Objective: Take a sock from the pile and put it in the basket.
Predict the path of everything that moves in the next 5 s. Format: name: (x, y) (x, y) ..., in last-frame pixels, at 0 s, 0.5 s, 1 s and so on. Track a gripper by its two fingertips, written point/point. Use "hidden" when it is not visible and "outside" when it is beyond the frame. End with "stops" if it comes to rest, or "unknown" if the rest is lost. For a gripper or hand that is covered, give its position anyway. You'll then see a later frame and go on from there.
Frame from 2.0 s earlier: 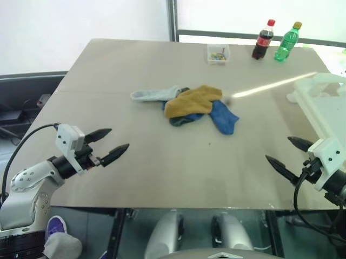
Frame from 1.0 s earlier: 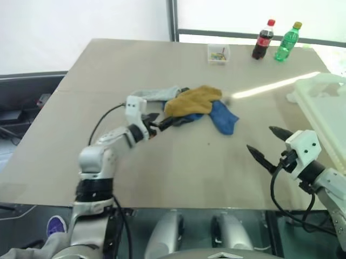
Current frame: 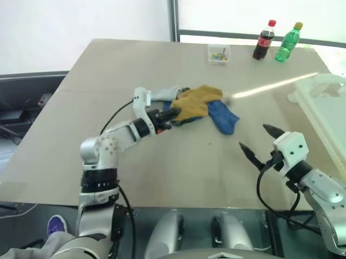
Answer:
mustard yellow sock: (189, 108) (196, 155) (198, 168) (199, 165) (210, 167) (211, 167) (211, 164) (210, 164) (210, 165) (209, 169) (210, 169)
left gripper: (179, 110)/(181, 111) (179, 151)/(180, 152) (180, 168)/(181, 169) (181, 167)/(182, 169) (191, 163)/(193, 165) (187, 159)/(199, 169) (186, 160)/(196, 168) (181, 165)/(183, 167) (179, 165)/(182, 168) (170, 159)/(176, 166) (178, 122)/(182, 125)
right gripper: (263, 125)/(239, 142) (254, 130)/(234, 149) (240, 143)/(224, 165) (218, 163)/(210, 174) (236, 168)/(232, 174) (231, 162)/(225, 182) (232, 163)/(224, 171) (234, 163)/(229, 168) (233, 165)/(227, 171) (233, 161)/(227, 168) (246, 133)/(235, 144)

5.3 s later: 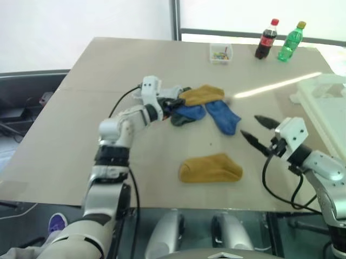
mustard yellow sock: (201, 95) (201, 95) (201, 95) (201, 95) (199, 94) (191, 117) (184, 141) (184, 145) (189, 143) (198, 140) (208, 138)
left gripper: (182, 100)/(185, 101) (189, 98)/(192, 100) (191, 97)/(193, 100) (189, 100)/(191, 105) (189, 96)/(191, 100) (177, 116)/(178, 118) (165, 147)/(167, 148) (164, 156)/(165, 157) (168, 152)/(169, 153) (176, 144)/(178, 145) (184, 136)/(186, 137)
right gripper: (254, 116)/(240, 130) (253, 107)/(237, 126) (249, 106)/(232, 131) (252, 107)/(234, 131) (254, 109)/(234, 132) (244, 119)/(226, 141) (221, 127)/(208, 147) (206, 132)/(199, 142) (208, 134)/(203, 138) (217, 132)/(213, 135) (226, 130)/(223, 133)

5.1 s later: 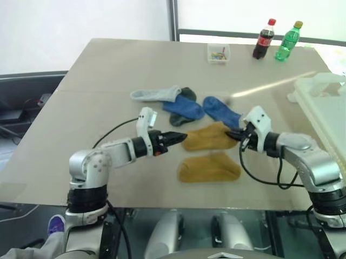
mustard yellow sock: (210, 137) (212, 141) (212, 142) (208, 152) (209, 163) (209, 166) stops
left gripper: (186, 134)/(188, 135) (182, 138)/(194, 141) (191, 137)/(196, 139) (186, 147)/(188, 149) (187, 159)/(188, 160) (175, 154)/(184, 159) (190, 156)/(193, 158) (189, 151)/(190, 152) (178, 159)/(179, 160) (177, 168)/(179, 169) (187, 163)/(189, 164)
right gripper: (228, 129)/(225, 133) (231, 134)/(227, 138) (231, 135)/(227, 138) (232, 146)/(227, 150) (232, 156)/(227, 160) (235, 154)/(229, 161) (227, 157)/(224, 160) (228, 159)/(225, 161) (222, 165)/(220, 167) stops

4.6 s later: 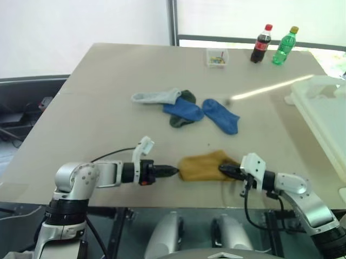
mustard yellow sock: (210, 168) (211, 168) (211, 169) (216, 169) (222, 169) (226, 170) (229, 172) (234, 174) stops
mustard yellow sock: (209, 166) (211, 167) (211, 168) (216, 167) (220, 165) (224, 165) (229, 167) (234, 171) stops
left gripper: (178, 169)/(180, 171) (189, 161)/(191, 162) (192, 166)/(194, 168) (209, 167)/(210, 168) (212, 156)/(214, 157) (222, 153)/(224, 155) (244, 161)/(246, 163) (251, 166)/(253, 168) (250, 165)/(252, 167) (243, 164)/(244, 165) (224, 158)/(227, 164)
right gripper: (220, 166)/(218, 168) (221, 167)/(220, 169) (221, 168)/(220, 170) (222, 168)/(220, 170) (223, 170)/(221, 172) (224, 172)/(223, 174) (228, 176)/(226, 179) (235, 177)/(233, 179) (239, 170)/(237, 172) (239, 163)/(238, 166) (238, 155)/(232, 162)

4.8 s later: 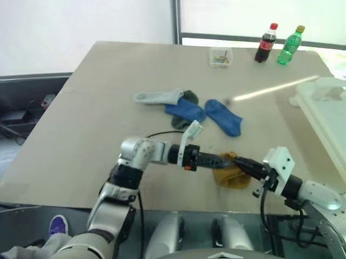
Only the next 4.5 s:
mustard yellow sock: (232, 173) (234, 172) (236, 171) (237, 173) (238, 168) (303, 104) (324, 97) (328, 103) stops
mustard yellow sock: (232, 170) (234, 169) (236, 170) (237, 172) (238, 167) (303, 102) (324, 96) (327, 101) stops
left gripper: (232, 162)/(234, 163) (212, 153)/(217, 166) (197, 148)/(205, 169) (194, 148)/(201, 172) (194, 147)/(199, 174) (211, 129)/(220, 157) (218, 116)/(231, 140) (212, 114)/(227, 135) (191, 125)/(205, 143) (163, 137)/(176, 155)
right gripper: (235, 157)/(233, 160) (242, 152)/(231, 165) (247, 153)/(232, 171) (247, 163)/(235, 174) (242, 166)/(236, 169) (303, 102)/(300, 104) (323, 95)/(319, 97) (331, 97)/(328, 100) (298, 116)/(285, 126) (271, 140)/(252, 158)

